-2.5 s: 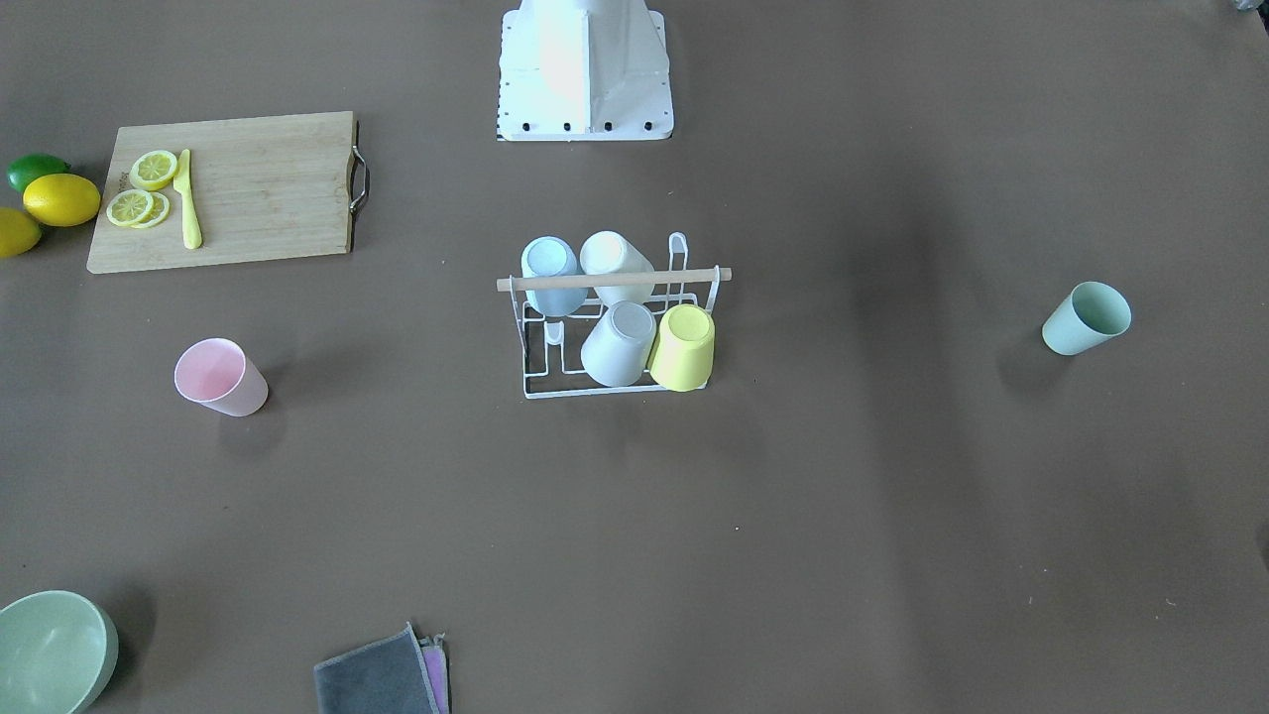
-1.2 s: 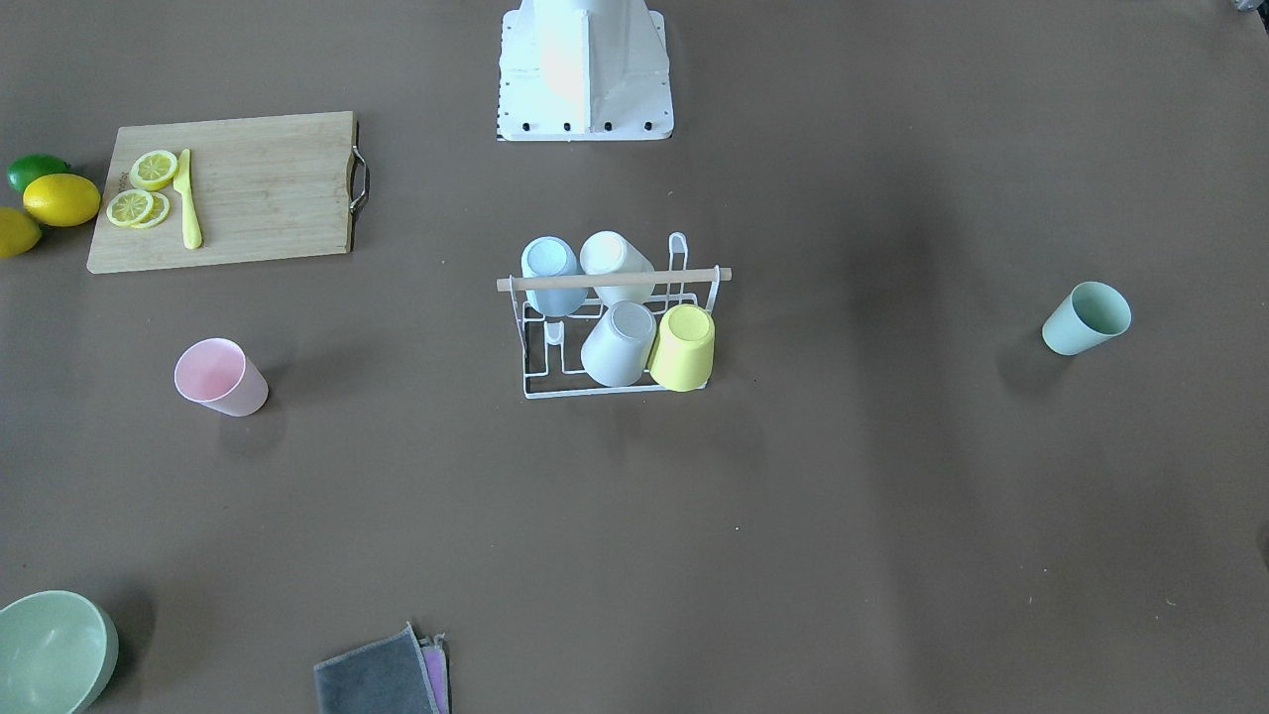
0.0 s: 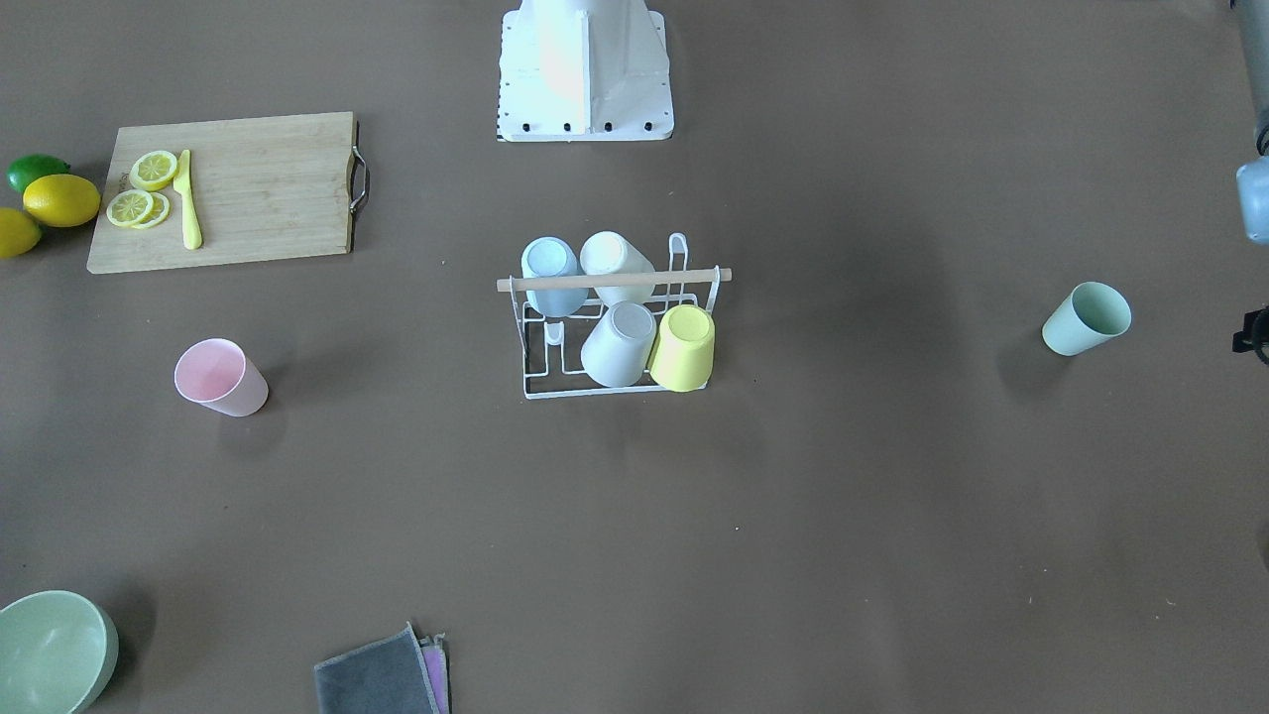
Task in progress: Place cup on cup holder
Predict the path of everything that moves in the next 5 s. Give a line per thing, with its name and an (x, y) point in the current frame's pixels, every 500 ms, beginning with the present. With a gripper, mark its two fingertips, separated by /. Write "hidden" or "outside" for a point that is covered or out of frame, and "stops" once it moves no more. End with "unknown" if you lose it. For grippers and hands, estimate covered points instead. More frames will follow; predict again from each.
robot's left gripper: outside/(1238, 342) outside/(1214, 366) (1248, 389)/(1166, 375) (1180, 382)/(1102, 367) (1136, 370)/(1065, 351) (1125, 356)/(1059, 332) (1122, 359)/(1058, 333) (1112, 363)/(1048, 335) (1111, 358)/(1049, 328) (1098, 357)/(1037, 327) (1100, 356)/(1039, 325)
robot's right gripper: outside outside (70, 316)/outside (148, 308)/(60, 354) (212, 338)/(142, 399) (257, 332)/(212, 402) (282, 326)/(254, 398) stops

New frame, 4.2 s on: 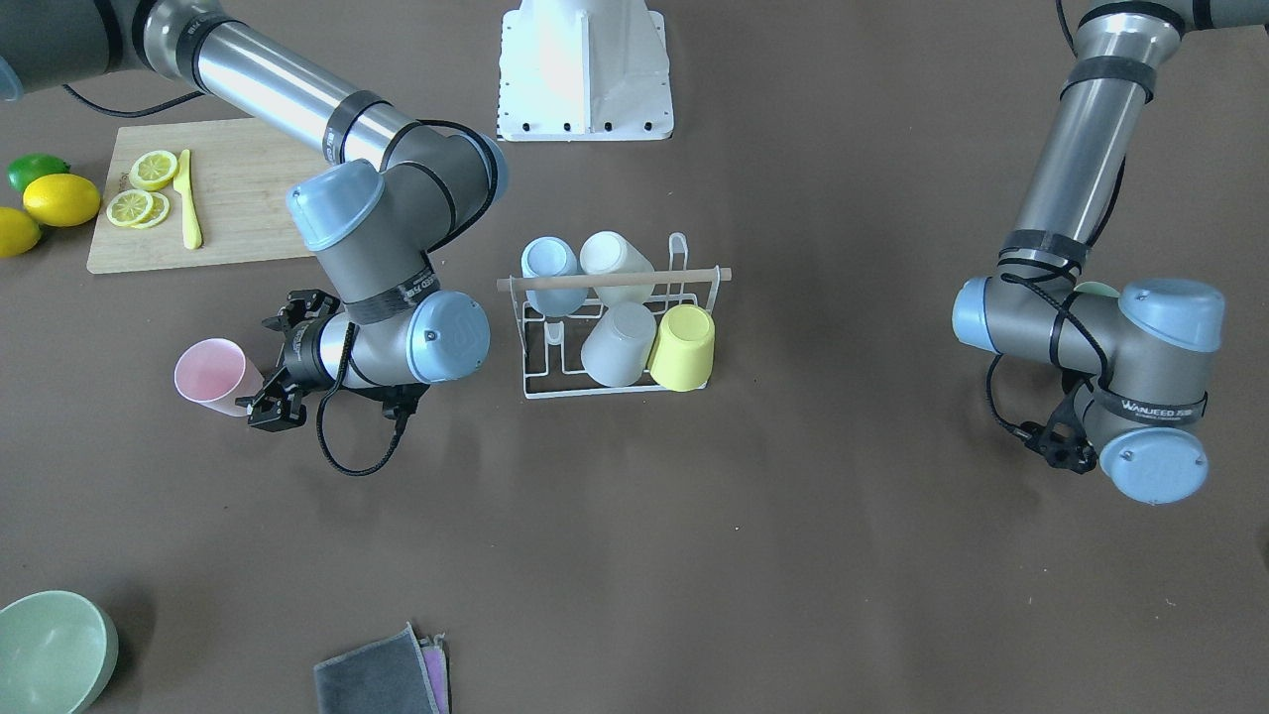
robot's left gripper: (1102, 357)/(1042, 327) (1100, 358)/(1039, 327) (1099, 352)/(1038, 321) (1102, 346)/(1042, 314) (1105, 338)/(1045, 306) (1096, 336)/(1038, 304) (1095, 334)/(1037, 302) (1095, 333)/(1037, 301) (1088, 326)/(1046, 303) (1119, 311)/(1073, 286) (1185, 252)/(1127, 230)
robot's right gripper: (269, 328)/(246, 401) (269, 328)/(246, 398) (275, 333)/(253, 401) (269, 338)/(248, 405) (269, 338)/(250, 404) (268, 339)/(251, 405) (263, 342)/(246, 408) (255, 353)/(240, 419) (244, 360)/(229, 427) (236, 362)/(220, 429) (230, 363)/(214, 430)

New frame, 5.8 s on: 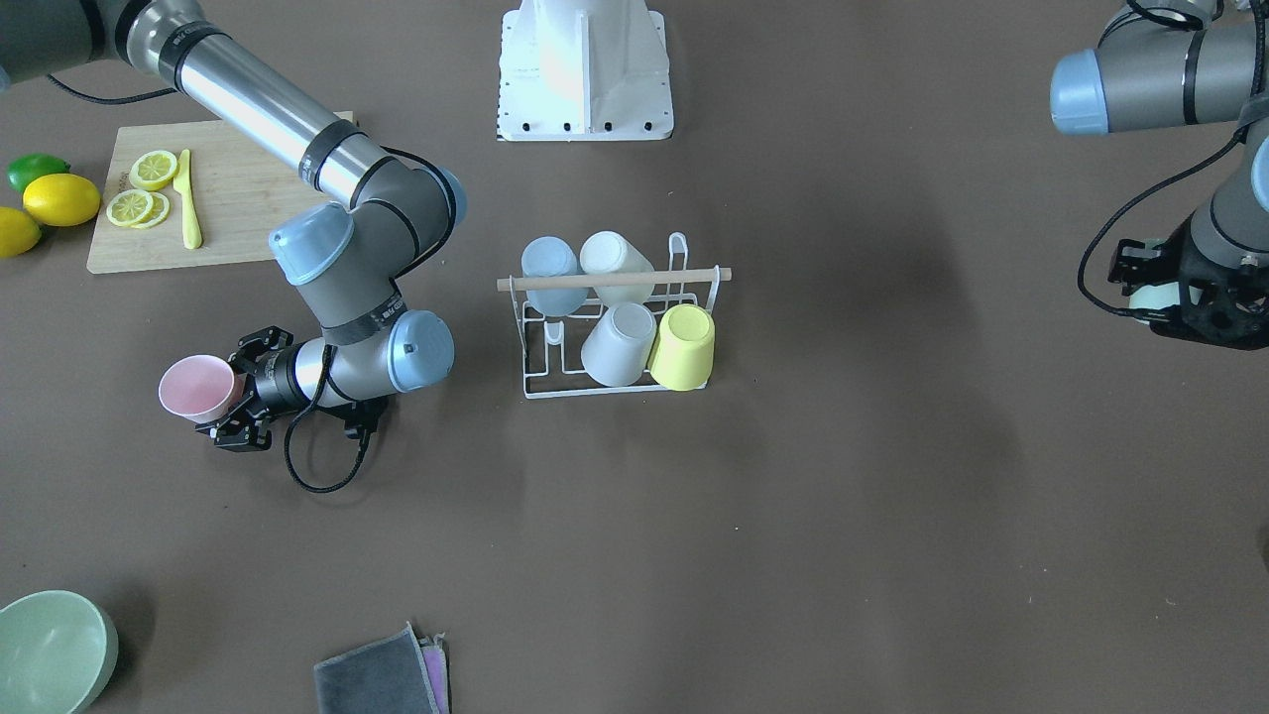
pink cup: (204, 391) (161, 383) (122, 377) (141, 381) (159, 384) (182, 390) (216, 401) (245, 411) (267, 420) (309, 406) (370, 370)
mint green cup: (1170, 299) (1104, 344) (1035, 379) (936, 306) (837, 234) (763, 182) (738, 168) (719, 168) (707, 186) (696, 199) (685, 208)
robot's left gripper: (1194, 298)/(1129, 287) (1153, 383)/(1087, 368) (1055, 411)/(991, 386) (965, 356)/(903, 317) (857, 271)/(798, 227) (760, 189)/(702, 159) (743, 174)/(687, 152) (745, 186)/(687, 165) (734, 210)/(675, 192) (722, 220)/(663, 202) (708, 230)/(651, 214)
robot's right gripper: (217, 374)/(204, 429) (194, 374)/(180, 425) (147, 364)/(123, 417) (128, 344)/(93, 396) (157, 352)/(117, 402) (211, 369)/(176, 421) (244, 387)/(214, 441) (260, 393)/(233, 447) (292, 398)/(258, 454) (329, 414)/(287, 473) (406, 351)/(375, 414)

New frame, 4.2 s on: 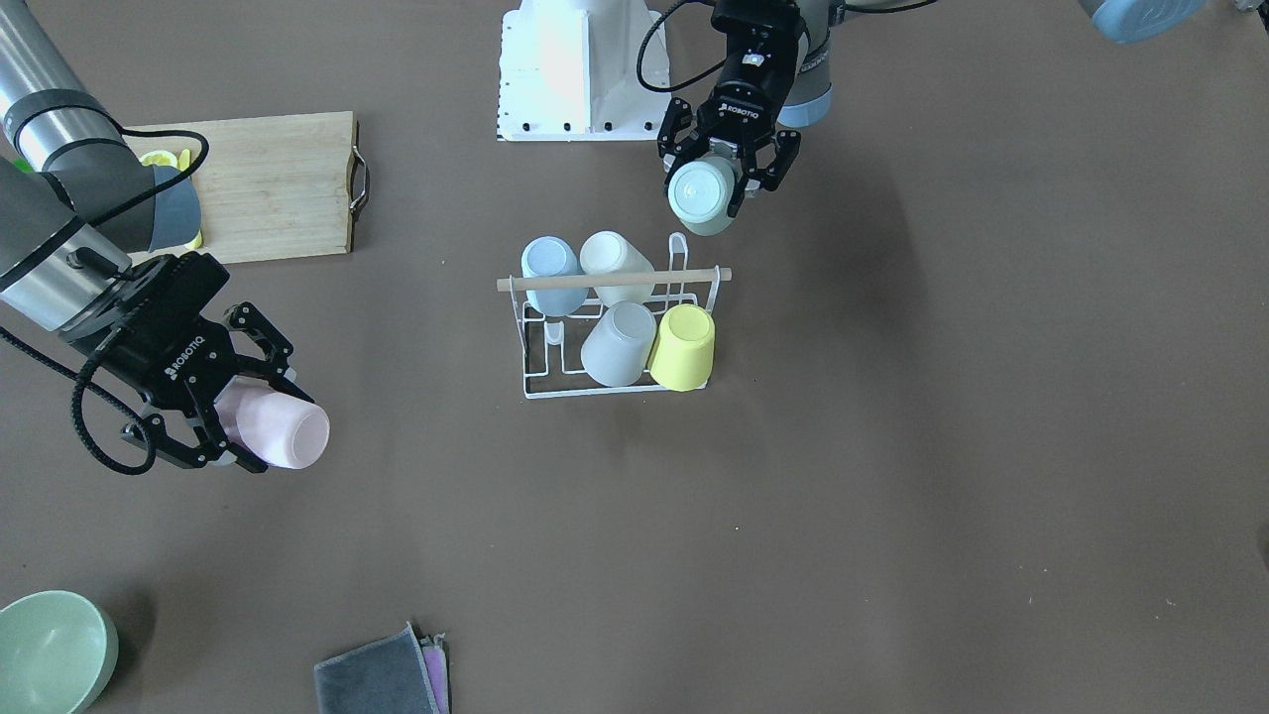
pink cup: (278, 424) (339, 388) (397, 351) (421, 308) (450, 275) (501, 292) (527, 304) (547, 315) (558, 318) (563, 315) (567, 312)
mint green cup: (702, 194) (691, 204) (680, 212) (681, 214) (682, 217) (682, 221) (682, 226) (682, 232) (681, 239) (679, 247) (677, 255)
robot's left gripper: (728, 213)/(670, 195) (716, 227)/(658, 211) (704, 232)/(648, 216) (704, 235)/(648, 219) (705, 236)/(649, 220) (705, 239)/(649, 224) (704, 245)/(648, 230) (703, 248)/(649, 234) (704, 255)/(650, 240) (716, 251)/(643, 232) (724, 238)/(646, 216)
robot's right gripper: (309, 410)/(269, 468) (365, 387)/(327, 449) (435, 329)/(409, 391) (461, 271)/(440, 335) (484, 241)/(468, 309) (535, 265)/(523, 329) (564, 280)/(553, 339) (576, 292)/(567, 349) (584, 301)/(575, 357) (594, 294)/(587, 348) (598, 291)/(591, 344)

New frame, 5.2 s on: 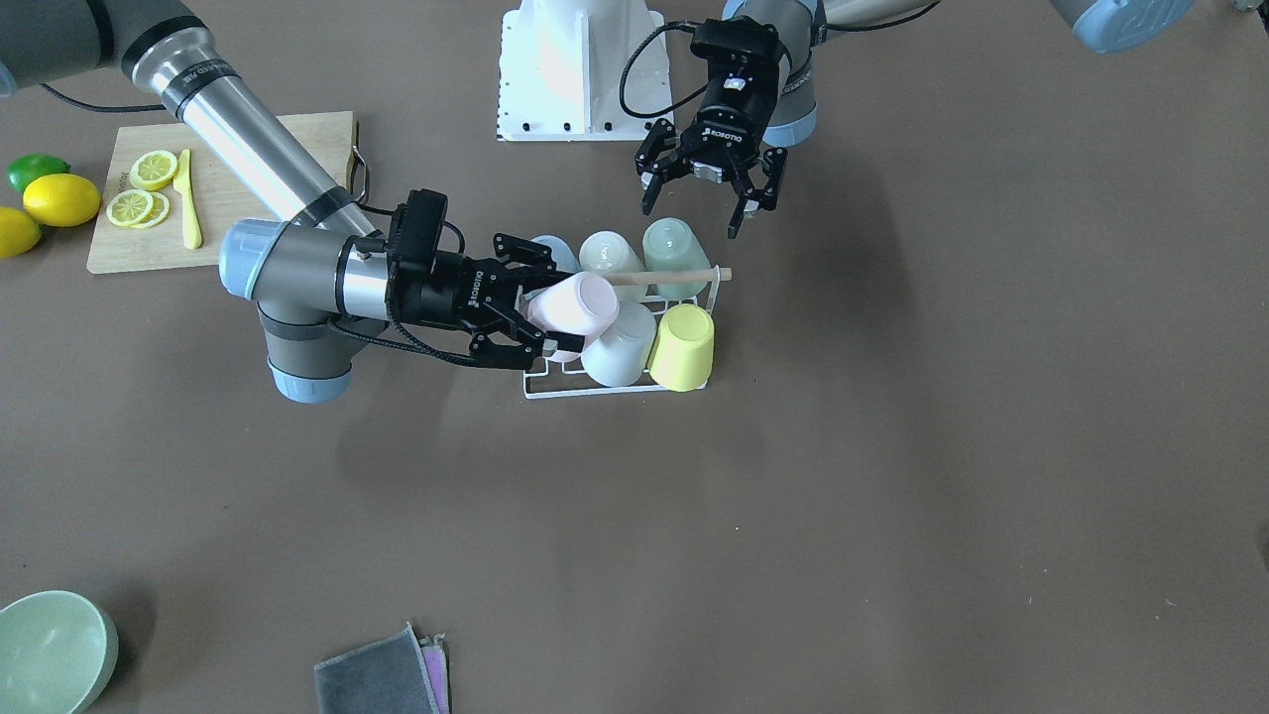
pink cup: (569, 311) (565, 310) (562, 322) (558, 337) (555, 349) stops
robot's left gripper: (727, 234)/(647, 212) (748, 223)/(659, 198) (775, 245)/(678, 220) (846, 300)/(735, 276) (932, 419)/(818, 380) (1026, 513)/(924, 466) (1074, 489)/(978, 460) (1204, 417)/(1107, 402) (1240, 328)/(1161, 328) outside/(1256, 273) outside
robot's right gripper: (595, 291)/(588, 344) (591, 290)/(584, 343) (589, 289)/(582, 342) (579, 275)/(569, 347) (578, 275)/(567, 348) (562, 293)/(550, 369) (547, 331)/(532, 411) (525, 383)/(498, 463) (456, 432)/(408, 503) (345, 468)/(274, 515) (226, 437)/(139, 460)

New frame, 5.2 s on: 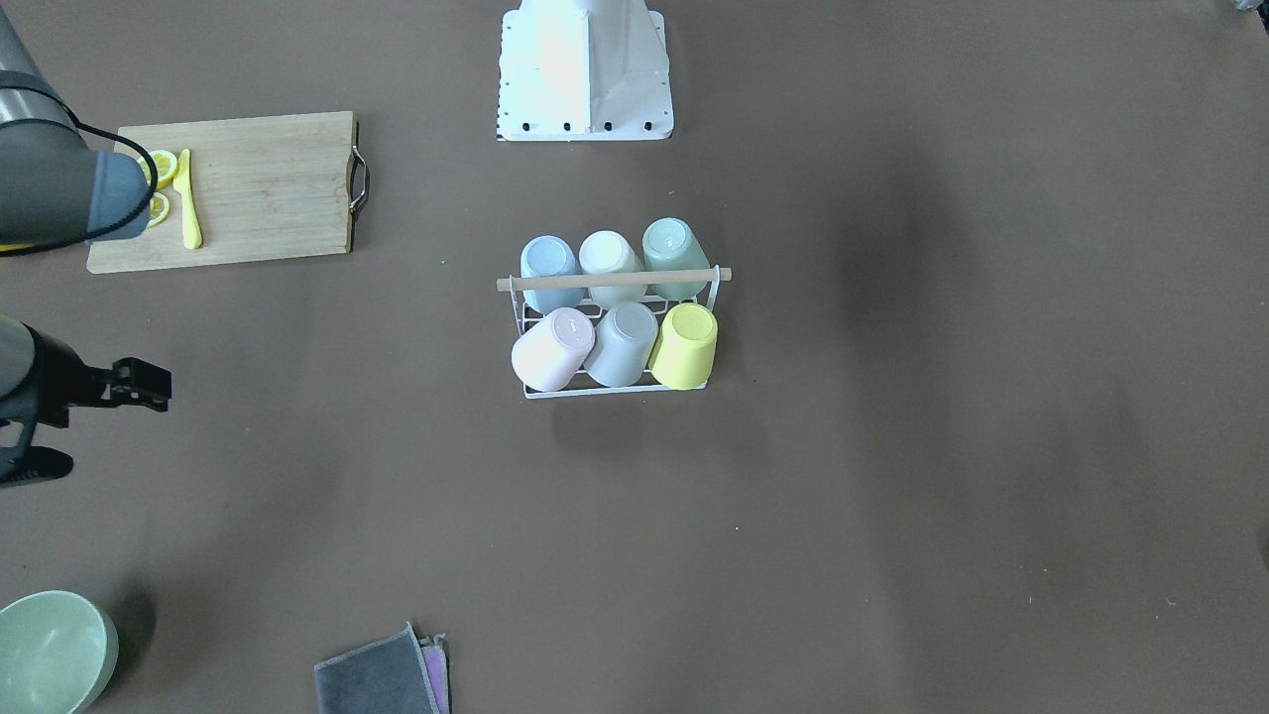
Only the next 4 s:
robot's right gripper: (160, 401)/(69, 416) outside outside outside outside stops

